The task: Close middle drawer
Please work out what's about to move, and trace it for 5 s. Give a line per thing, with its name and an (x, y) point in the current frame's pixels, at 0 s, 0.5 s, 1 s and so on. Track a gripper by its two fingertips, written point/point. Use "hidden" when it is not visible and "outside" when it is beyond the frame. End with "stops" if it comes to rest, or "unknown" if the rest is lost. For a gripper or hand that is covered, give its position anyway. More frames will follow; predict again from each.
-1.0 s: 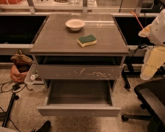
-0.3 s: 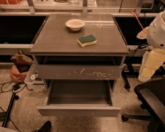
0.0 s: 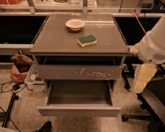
gray middle drawer: (79, 98) (79, 98) (79, 98) (79, 98) (79, 98) (79, 98) (79, 98) (79, 98) (79, 98) (79, 96) (79, 93)
robot gripper: (130, 51)/(137, 92) (118, 69)/(126, 106) (118, 71)/(126, 108) (110, 82)/(118, 118) (99, 93)/(108, 126) (93, 99)/(101, 130) (91, 102)/(100, 131) (89, 107)/(97, 131) (86, 110)/(95, 131) (86, 108)/(93, 131) (86, 105)/(93, 129)

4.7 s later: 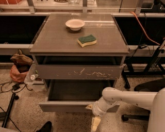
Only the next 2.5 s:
gray middle drawer: (79, 95) (80, 93) (80, 90) (80, 86) (80, 84) (80, 84)
robot gripper: (86, 108)/(93, 131) (87, 103)/(93, 127) (87, 99)/(93, 123) (89, 93)/(93, 117) (89, 89)/(93, 112) (100, 90)/(101, 116)

